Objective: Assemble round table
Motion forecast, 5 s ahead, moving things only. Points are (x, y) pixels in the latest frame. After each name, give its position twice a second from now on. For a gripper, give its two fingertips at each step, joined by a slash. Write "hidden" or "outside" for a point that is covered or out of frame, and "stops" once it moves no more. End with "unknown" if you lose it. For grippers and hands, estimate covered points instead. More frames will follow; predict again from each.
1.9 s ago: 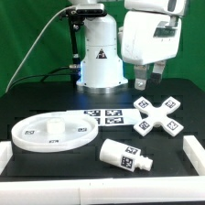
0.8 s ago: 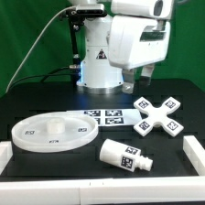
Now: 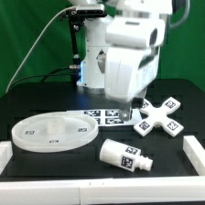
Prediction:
white cylindrical table leg: (124, 155) (124, 155) (123, 151) (121, 141) (115, 133) (96, 140) (76, 146) (62, 154) (51, 158) (42, 158) (40, 158)
gripper: (126, 116)/(136, 106) (128, 152)/(137, 138) (125, 164)/(134, 148) (128, 152)/(131, 145) (125, 140)/(124, 134) (107, 139)/(99, 132) (91, 140)/(78, 134) (74, 158)/(58, 154) (57, 159)/(41, 155) (52, 159)/(36, 155) (60, 161)/(28, 153)

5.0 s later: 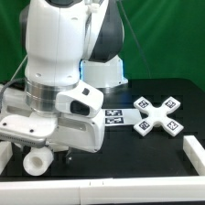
gripper: (60, 161)/(28, 153) (63, 132)/(31, 122) (87, 114)/(56, 105) (85, 115)/(55, 105) (86, 114)/(66, 102) (72, 115)/(67, 102) (56, 119)/(69, 106) (41, 116)/(67, 109) (36, 118)/(65, 113) (38, 133)/(65, 127) (44, 132)/(60, 129)

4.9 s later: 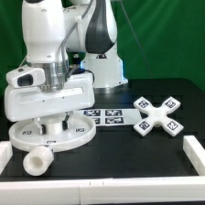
white cylindrical table leg: (40, 158) (42, 161) (43, 164) (40, 164) (37, 164) stops
white round tabletop: (53, 132) (68, 120) (92, 112) (104, 117) (117, 134) (127, 147) (137, 157) (139, 158) (135, 157) (136, 156) (138, 157)
gripper: (41, 133)/(63, 129) (48, 121)/(65, 118) (89, 112)/(108, 108) (92, 115)/(111, 111) (111, 138)/(129, 132) (115, 145)/(133, 139) (130, 161)/(149, 156) (125, 157)/(144, 152) (129, 157)/(148, 153) (124, 157)/(143, 153) (129, 158)/(147, 153)

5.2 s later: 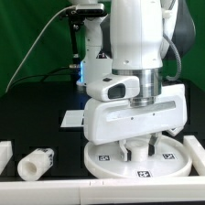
gripper: (129, 159)/(147, 155) (129, 162)/(148, 157) (116, 144)/(150, 138) (112, 136)/(146, 128) (69, 145)/(106, 142) (60, 140)/(97, 140) (43, 136)/(81, 138) (20, 142)/(58, 146) (20, 140)/(57, 144) (19, 155)/(55, 160) (25, 151)/(59, 157)

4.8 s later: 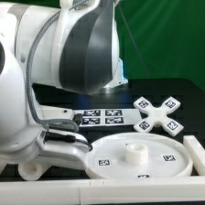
white cylindrical table leg: (36, 164) (37, 163) (38, 163) (54, 145) (72, 121) (98, 115) (123, 108) (140, 107) (140, 116) (139, 121) (137, 125)
gripper: (20, 159)/(54, 164) (27, 148)/(61, 154) (36, 150)/(52, 153) (38, 145)/(55, 147) (68, 116)/(85, 118) (98, 110)/(115, 112) (114, 111)/(131, 112) (136, 110)/(153, 110) (131, 119)/(147, 120) (128, 124)/(145, 125) (128, 131)/(145, 132)

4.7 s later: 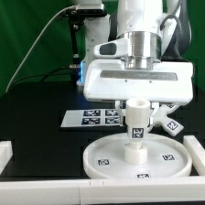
white cylindrical table leg: (138, 123) (136, 125) (134, 127) (133, 128) (133, 128) (133, 128) (134, 128) (134, 128) (136, 129) (135, 129) (134, 129)
gripper: (128, 126)/(144, 127) (128, 131)/(145, 132) (127, 132)/(146, 133) (121, 116)/(156, 117) (111, 118)/(149, 119) (114, 118)/(151, 118) (121, 120)/(150, 120) (125, 119)/(146, 122) (136, 118)/(147, 123) (146, 121)/(147, 126) (132, 115)/(155, 120)

